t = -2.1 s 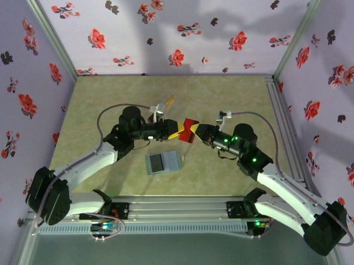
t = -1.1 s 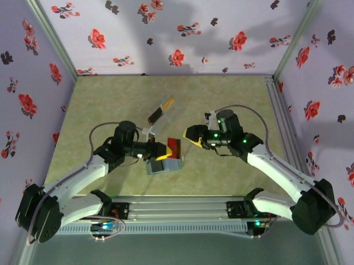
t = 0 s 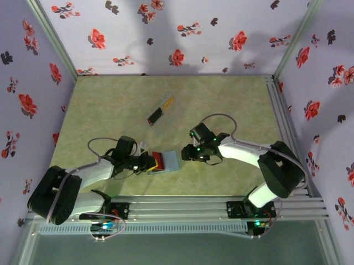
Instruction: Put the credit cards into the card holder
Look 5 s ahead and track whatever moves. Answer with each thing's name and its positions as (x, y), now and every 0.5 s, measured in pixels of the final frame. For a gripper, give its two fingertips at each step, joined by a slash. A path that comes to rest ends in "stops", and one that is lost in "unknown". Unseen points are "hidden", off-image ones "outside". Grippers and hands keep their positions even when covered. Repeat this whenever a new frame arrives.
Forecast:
robot's right gripper: (184, 157)/(192, 158) (184, 157)/(191, 158) (183, 158)/(190, 158) (182, 160)/(189, 160) (182, 160)/(189, 160) (180, 161)/(188, 161) (178, 160)/(186, 160) (178, 160)/(186, 160) (176, 158)/(183, 158) stops

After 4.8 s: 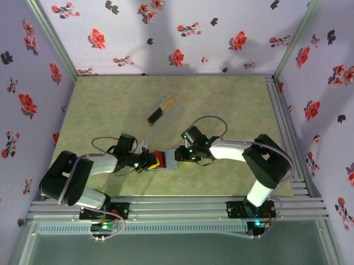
red credit card: (159, 159) (160, 158) (159, 159) (159, 160) (160, 160) (162, 159) (163, 159) stops
robot's left gripper: (159, 163)/(159, 163) (160, 162)/(160, 162) (159, 162)/(160, 162) (155, 163)/(159, 160) (157, 165)/(158, 165) (161, 164)/(161, 163) (158, 163)/(163, 162) (148, 159)/(155, 154) (143, 163)/(147, 159) (147, 163)/(148, 162) (151, 161)/(151, 161)
robot's right gripper: (176, 157)/(182, 158) (176, 157)/(180, 157) (176, 157)/(179, 157) (177, 155)/(182, 155) (178, 156)/(182, 155) (178, 156)/(182, 156) (183, 151)/(190, 150) (173, 147)/(193, 145) (160, 154)/(179, 150) (164, 157)/(182, 151) (166, 157)/(185, 152)

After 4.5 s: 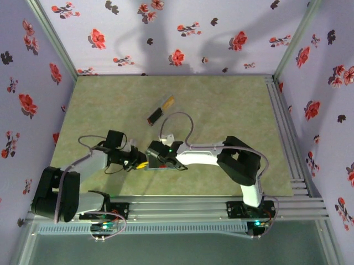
red credit card: (164, 160) (166, 160) (167, 160) (169, 160) (171, 158) (173, 157) (174, 156) (171, 158) (167, 160) stops
robot's left gripper: (147, 163)/(148, 162) (151, 161)/(151, 161) (151, 161)/(152, 160) (151, 160)/(151, 160) (151, 161)/(151, 161) (145, 164)/(150, 160) (145, 164)/(152, 160) (147, 162)/(154, 158) (159, 156)/(165, 153) (142, 160)/(152, 156) (141, 170)/(148, 165)
robot's right gripper: (164, 157)/(182, 151) (166, 157)/(185, 152) (160, 160)/(178, 153) (165, 161)/(183, 154) (171, 159)/(189, 153) (180, 151)/(198, 149) (184, 149)/(189, 149) (179, 153)/(179, 153) (173, 156)/(175, 156) (174, 156)/(176, 156) (174, 158)/(176, 158)

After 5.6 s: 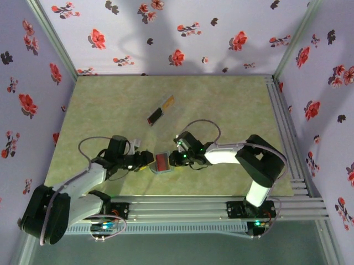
green card holder: (160, 163) (162, 162) (167, 161) stops
robot's left gripper: (150, 163)/(156, 160) (157, 165)/(165, 161) (158, 156)/(166, 151) (158, 157)/(166, 152) (159, 158)/(168, 153) (159, 158)/(169, 154) (158, 157)/(167, 153) (162, 159)/(171, 154) (164, 159)/(168, 157) (165, 160)/(166, 159) (165, 161)/(166, 160)
robot's right gripper: (170, 162)/(173, 162) (168, 161)/(173, 161) (166, 160)/(172, 160) (167, 159)/(176, 158) (177, 153)/(182, 153) (181, 153)/(184, 153) (184, 153)/(184, 153) (184, 154)/(185, 154) (184, 154)/(184, 154) (184, 154)/(184, 154) (177, 154)/(177, 154)

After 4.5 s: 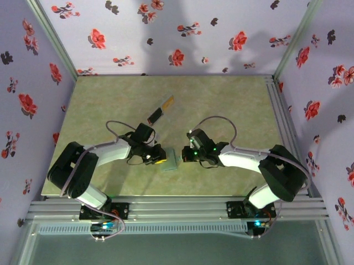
robot's right gripper: (184, 154)/(184, 154) (176, 154)/(176, 154) (171, 156)/(171, 156) (170, 156)/(170, 156) (171, 158)/(171, 158) (171, 158)/(171, 158) (173, 156)/(173, 156) (171, 156)/(171, 156) (171, 157)/(171, 157) stops

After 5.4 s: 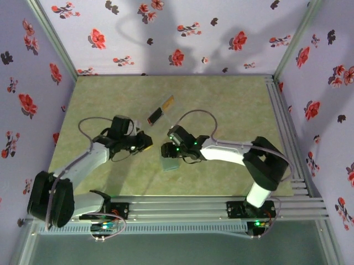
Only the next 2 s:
robot's left gripper: (152, 144)/(153, 143) (117, 126)/(136, 120) (105, 130)/(125, 132) (99, 125)/(118, 125) (102, 124)/(120, 124)
robot's right gripper: (164, 151)/(173, 151) (213, 113)/(233, 116) (243, 133)/(263, 138) (240, 126)/(259, 130) (240, 120)/(259, 124)

